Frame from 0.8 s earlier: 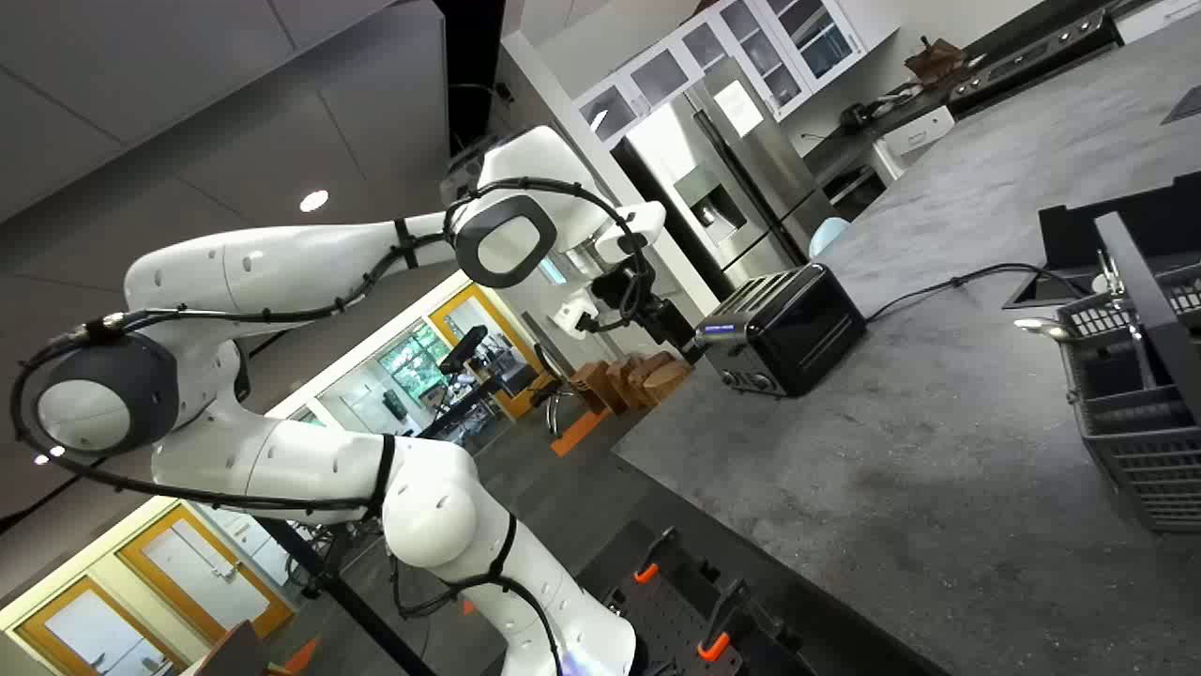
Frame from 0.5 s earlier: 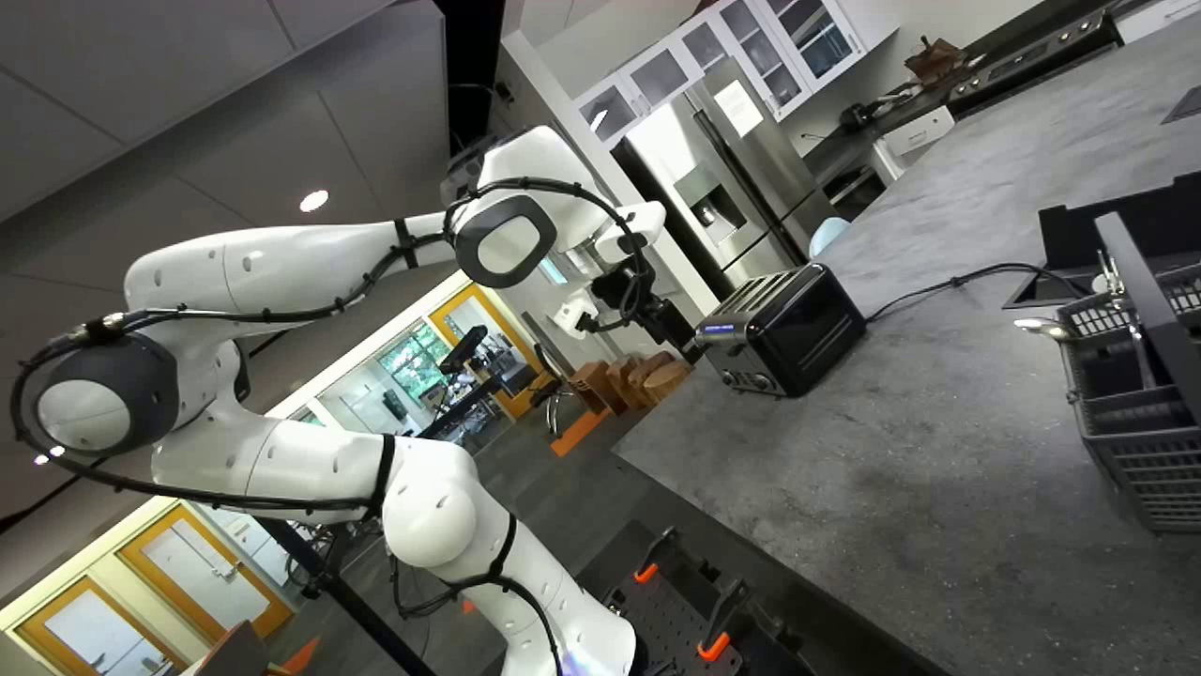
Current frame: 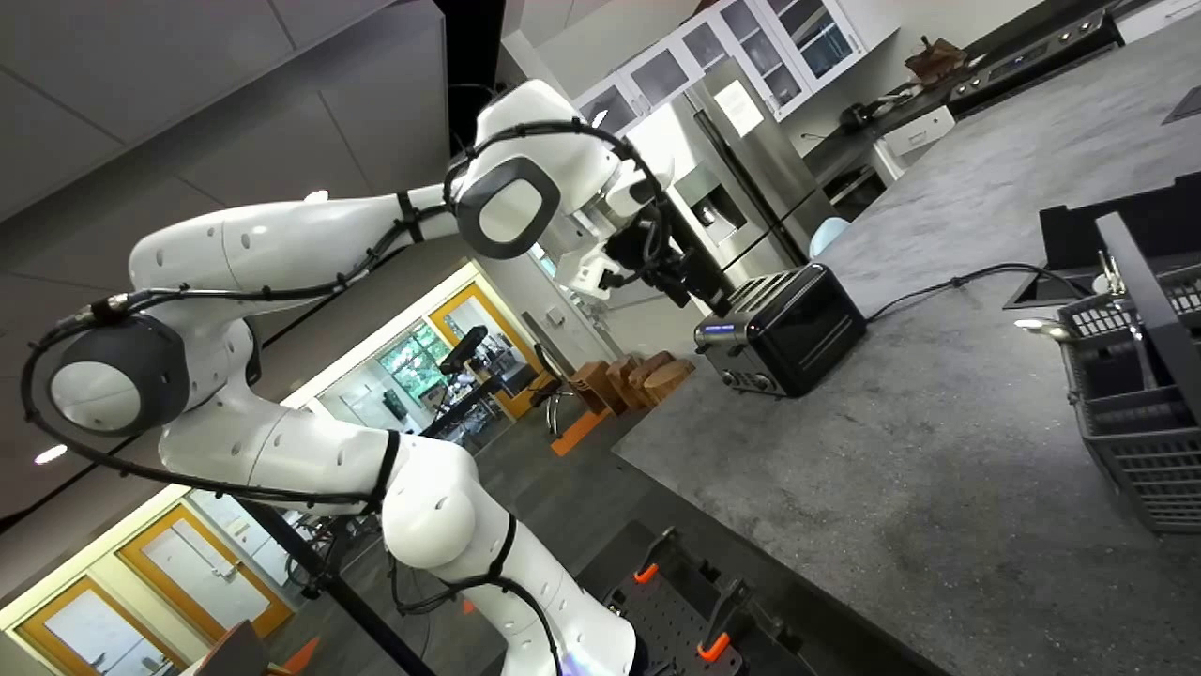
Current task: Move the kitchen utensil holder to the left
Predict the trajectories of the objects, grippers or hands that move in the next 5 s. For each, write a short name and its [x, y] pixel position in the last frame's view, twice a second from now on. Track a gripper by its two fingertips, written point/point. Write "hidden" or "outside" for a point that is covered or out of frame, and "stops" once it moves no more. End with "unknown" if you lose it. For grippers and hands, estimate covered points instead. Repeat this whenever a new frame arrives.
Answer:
gray plastic utensil basket: [1149, 385] [1149, 385] [1149, 385] [1149, 385] [1149, 385] [1149, 385] [1149, 385] [1155, 380] [1146, 371] [1119, 361] [1089, 354]
gripper: [727, 309]/[688, 301] [854, 248]/[791, 269] [1037, 201]/[933, 248] [1066, 191]/[956, 241] [1117, 214]/[997, 263] [1197, 222]/[1060, 273] outside/[1093, 271] [1184, 239]/[1136, 257] [1167, 243]/[1139, 253] [1137, 241]/[1112, 249] [1056, 241]/[1036, 246]

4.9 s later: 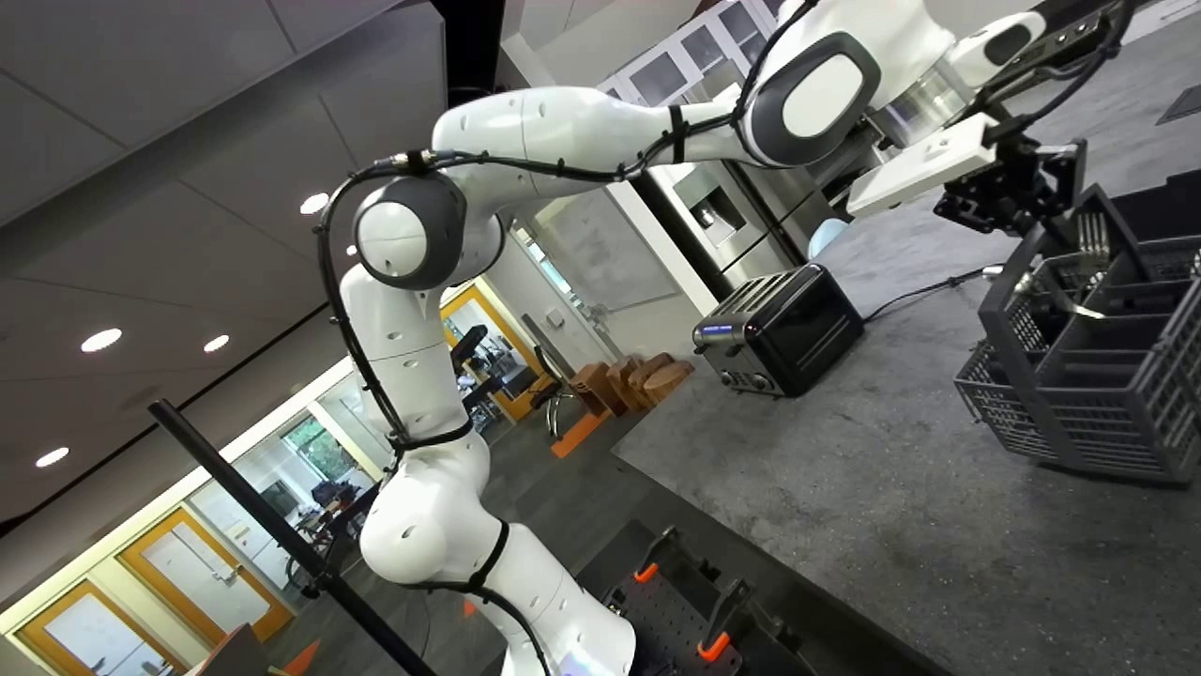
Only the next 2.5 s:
gray plastic utensil basket: [1096, 353] [1042, 359] [987, 366] [936, 373] stops
gripper: [1071, 240]/[1051, 246] [956, 249]/[943, 252] [894, 268]/[885, 269] [891, 294]/[883, 295] [893, 300]/[880, 301] [864, 253]/[831, 264]

